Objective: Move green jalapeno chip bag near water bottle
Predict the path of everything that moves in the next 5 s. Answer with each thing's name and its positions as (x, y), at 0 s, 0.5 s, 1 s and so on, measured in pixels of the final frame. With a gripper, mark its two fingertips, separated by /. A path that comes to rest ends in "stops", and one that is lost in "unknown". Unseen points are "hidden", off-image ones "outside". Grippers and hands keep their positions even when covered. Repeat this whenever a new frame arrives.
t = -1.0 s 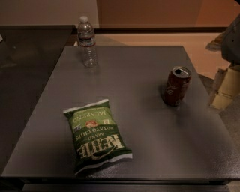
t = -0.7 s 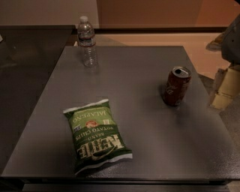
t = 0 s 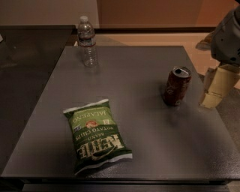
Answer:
green jalapeno chip bag: (97, 135) (97, 135) (97, 135) (97, 135) (97, 135) (97, 135) (97, 135) (96, 136) (95, 139) (94, 134) (97, 121)
robot gripper with beige fingers: (205, 107)/(197, 47) (176, 120)/(168, 58) (147, 134)/(140, 70) (123, 145)/(122, 82) (107, 153)/(111, 91) (95, 161)/(103, 101) (93, 169)/(101, 109) (93, 174)/(101, 116) (91, 171)/(100, 124) (93, 157)/(99, 130) (95, 137)/(99, 122)

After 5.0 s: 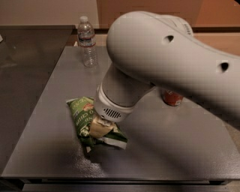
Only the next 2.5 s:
green jalapeno chip bag: (97, 121) (95, 100) (96, 80) (98, 73) (96, 72) (96, 74)
robot gripper with beige fingers: (95, 137)/(99, 122) (94, 114)/(98, 99) (96, 92)/(100, 78) (98, 83)/(102, 71) stops

